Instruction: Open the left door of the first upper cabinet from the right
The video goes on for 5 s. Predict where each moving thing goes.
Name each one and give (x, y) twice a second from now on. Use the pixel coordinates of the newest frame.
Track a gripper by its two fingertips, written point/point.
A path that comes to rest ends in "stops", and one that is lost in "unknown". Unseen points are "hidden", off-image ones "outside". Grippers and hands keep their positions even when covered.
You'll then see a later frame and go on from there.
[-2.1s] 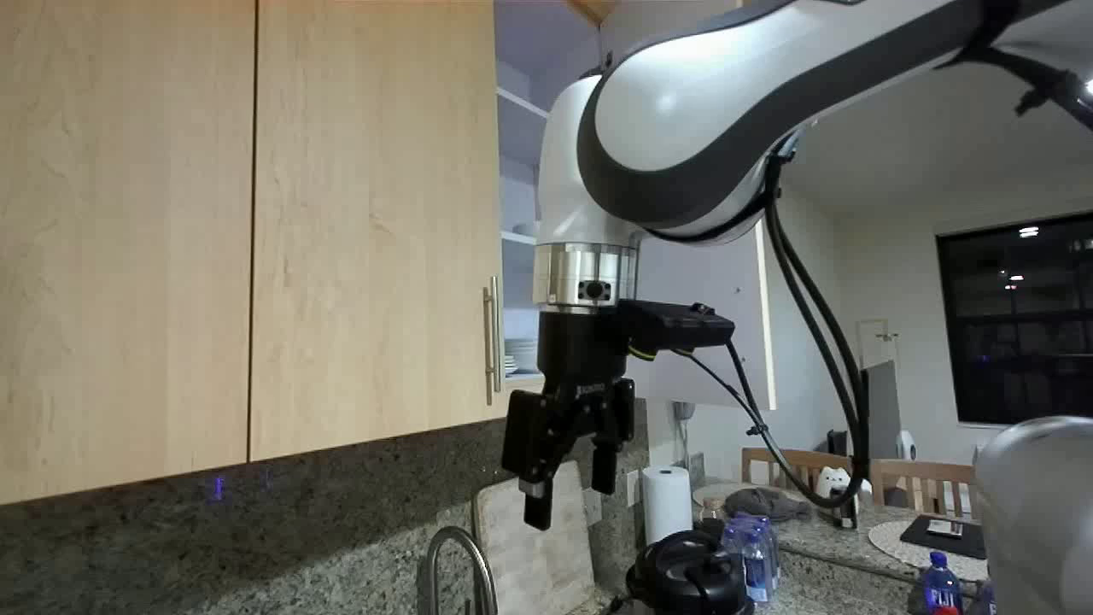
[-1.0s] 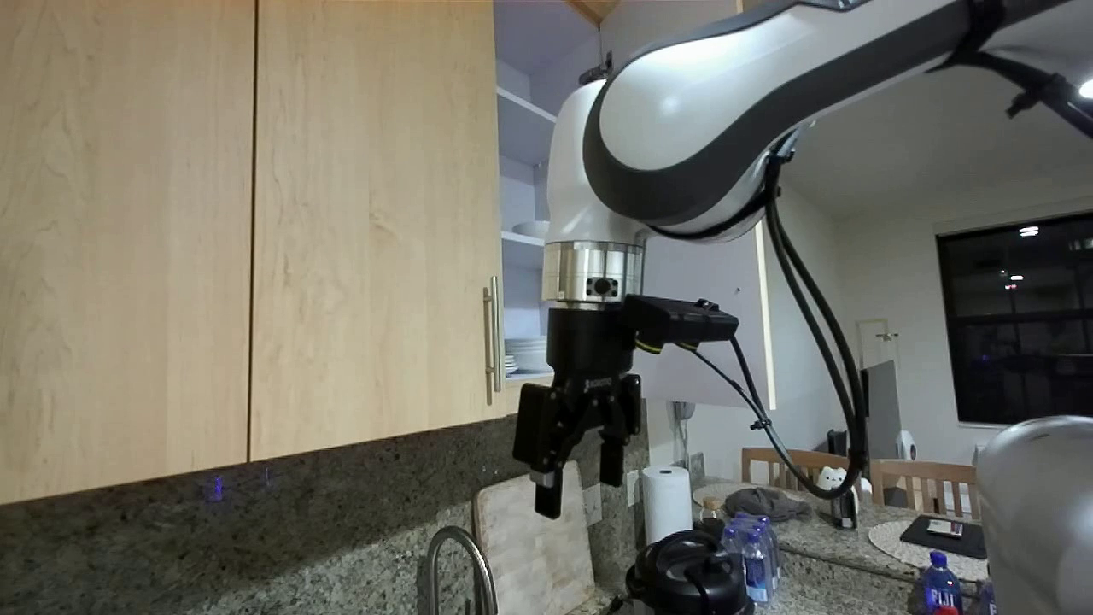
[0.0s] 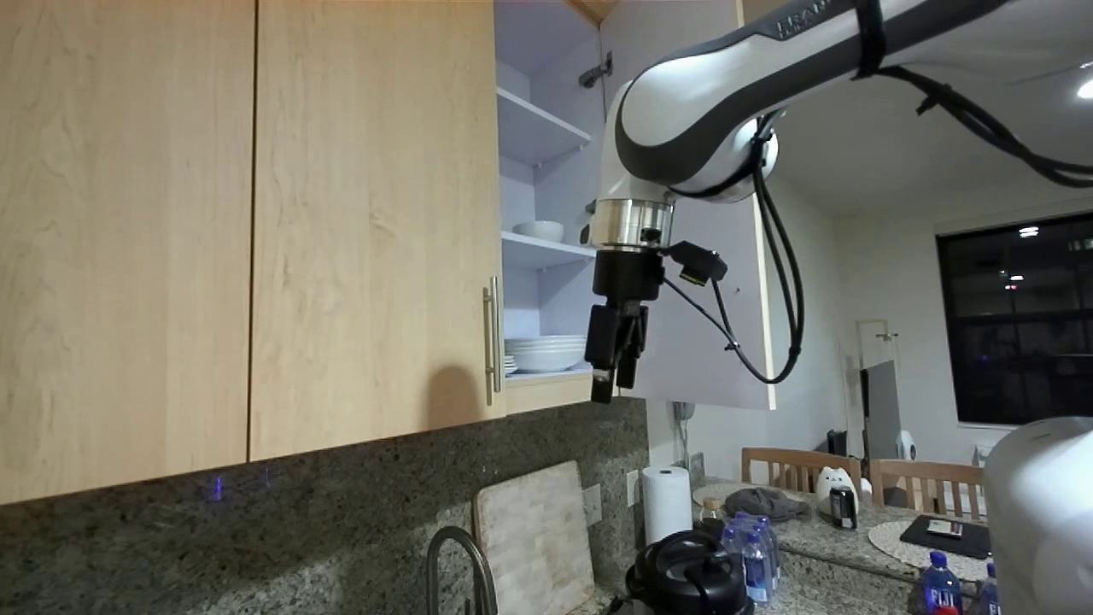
gripper: (625, 388)/(602, 403) (594, 345)/(574, 355) (552, 322)/(531, 328) (539, 332)/(517, 333) (536, 332)/(515, 332) (522, 330)/(511, 325) (502, 323)/(487, 312) (499, 326)/(482, 312) (492, 327)/(475, 311) (486, 330)/(469, 316) (486, 331)/(470, 319)

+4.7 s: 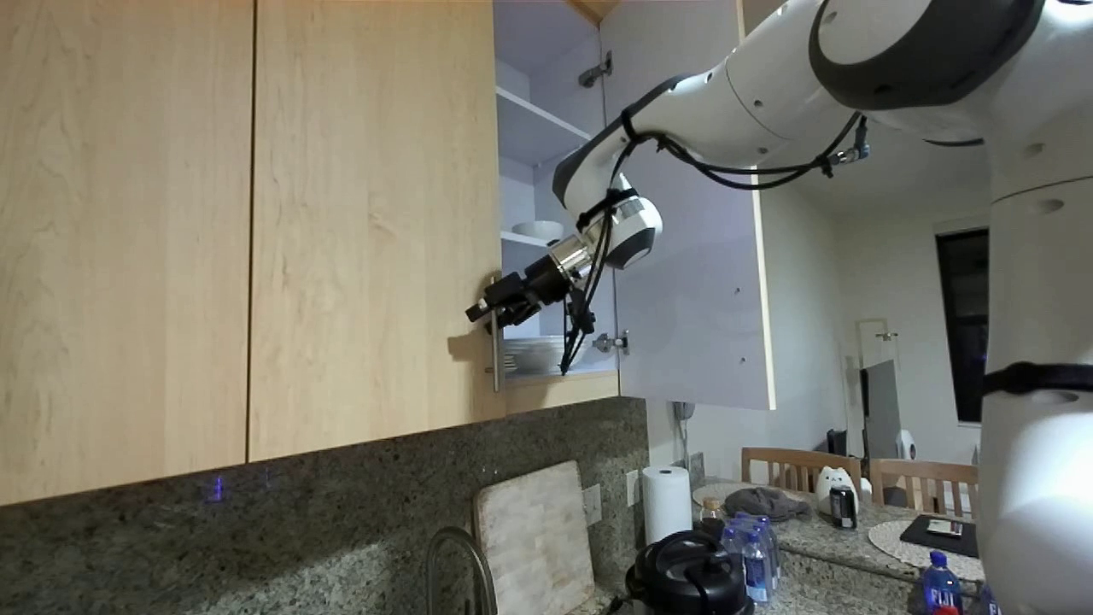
gripper: (485, 331)/(468, 318) (487, 332)/(474, 320) (482, 333)/(467, 325) (478, 337)/(461, 331) (484, 336)/(471, 332) (491, 336)/(477, 332) (494, 336)/(475, 333) (500, 336)/(479, 332) (503, 337)/(483, 333) (507, 338)/(487, 335) (512, 338)/(492, 335)

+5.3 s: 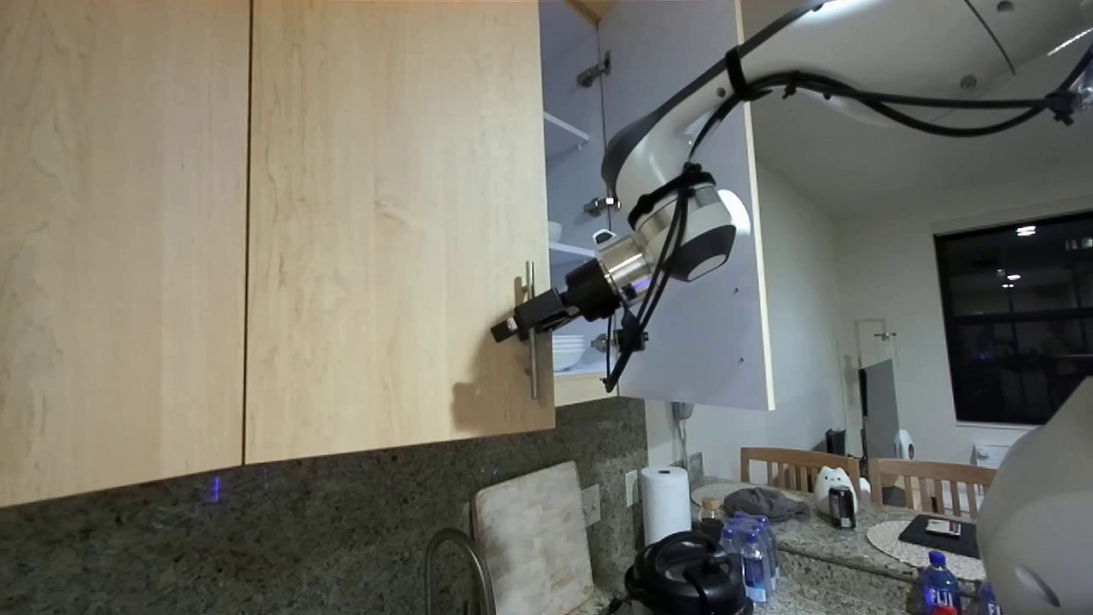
gripper: (514, 339)/(493, 336) (517, 340)/(494, 339) (518, 340)/(491, 341) (519, 340)/(486, 344) (522, 339)/(488, 343) (521, 340)/(487, 345) (525, 340)/(493, 351) (526, 340)/(496, 354) stops

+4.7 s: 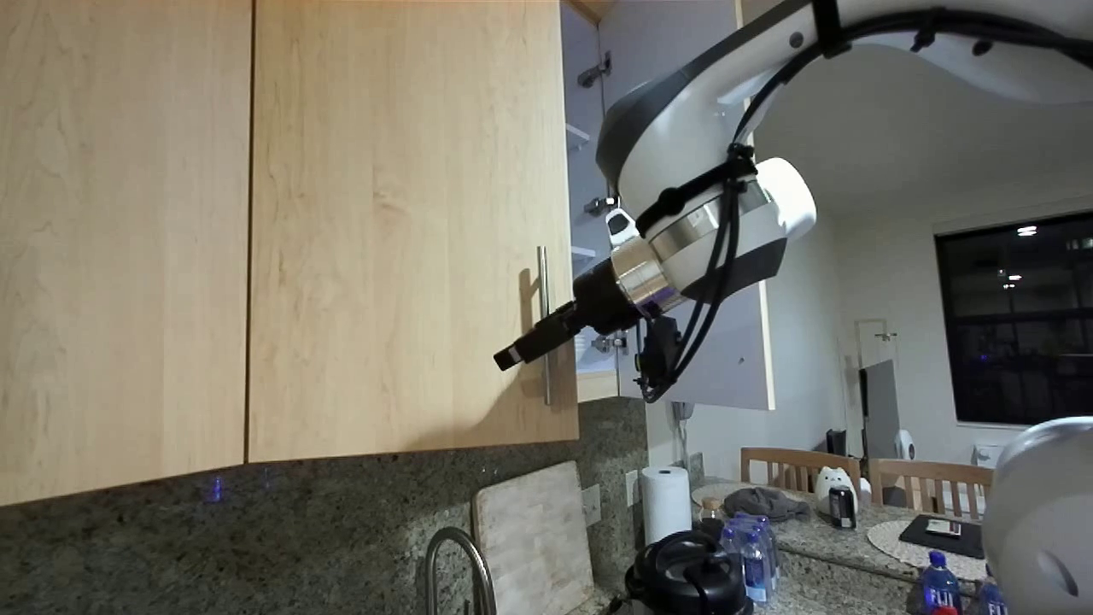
gripper: (527, 340)/(498, 361) (527, 340)/(499, 357) (530, 339)/(513, 350) (544, 341)/(543, 355) (548, 341)/(551, 360) (548, 341)/(554, 364) (548, 340)/(554, 369) (547, 340)/(552, 372) (544, 331)/(541, 361) (546, 296)/(539, 314) (580, 241)/(566, 244)

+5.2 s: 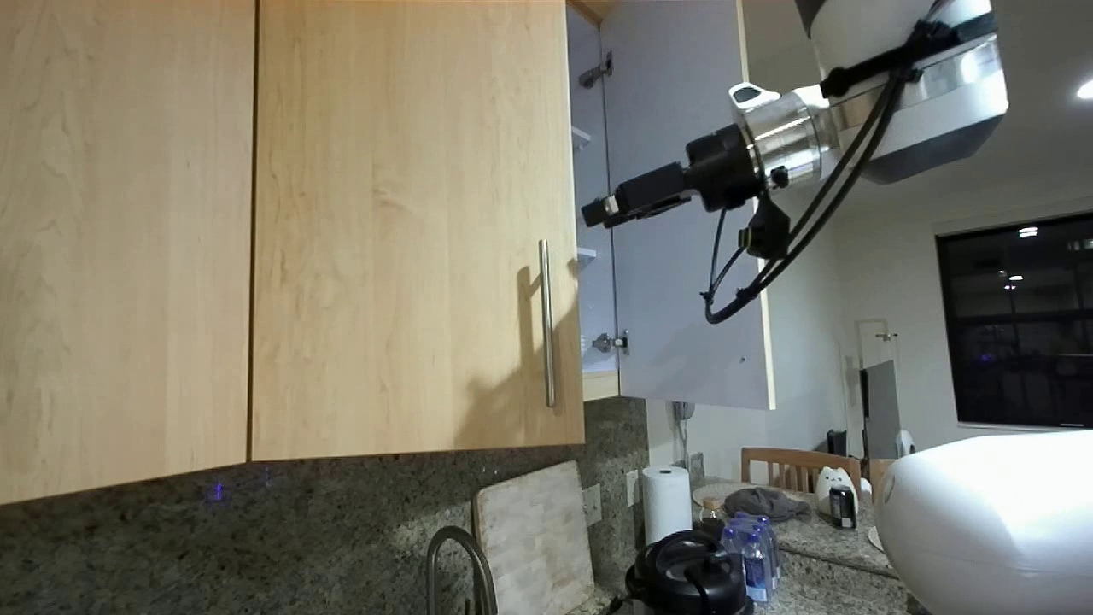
light wooden cabinet door with steel bar handle: (413, 231) (413, 231) (413, 231) (413, 231) (413, 231) (413, 231) (413, 231) (413, 231) (415, 232) (404, 238) (393, 244)
gripper: (603, 224)/(585, 220) (654, 225)/(632, 209) (653, 288)/(640, 273) (634, 371)/(642, 372) (627, 377)/(639, 383) (630, 348)/(621, 350) (597, 323)/(578, 326) (568, 322)/(549, 324) (548, 324)/(537, 326) (510, 332)/(511, 346) (457, 336)/(468, 367)

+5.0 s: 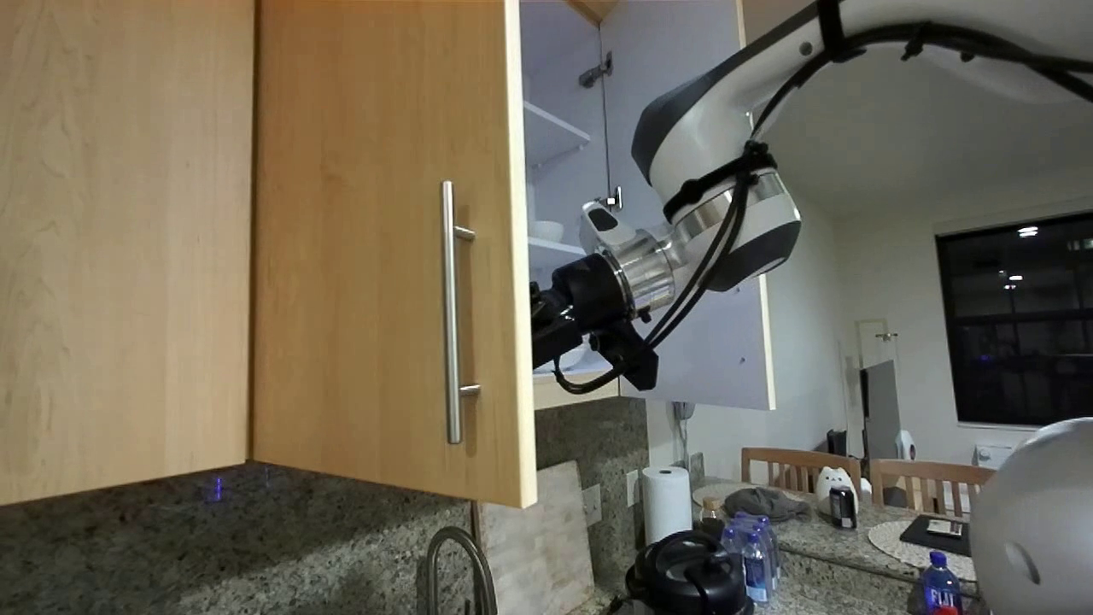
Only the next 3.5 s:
light wooden cabinet door with steel bar handle: (393, 244) (358, 253) (348, 256) (359, 253) (379, 248) (397, 243) stops
gripper: (457, 336)/(468, 367) (399, 323)/(418, 374) (379, 319)/(407, 377) (434, 316)/(448, 357) (541, 362)/(546, 386) (591, 363)/(587, 379) (646, 310)/(633, 314) (660, 300)/(642, 292)

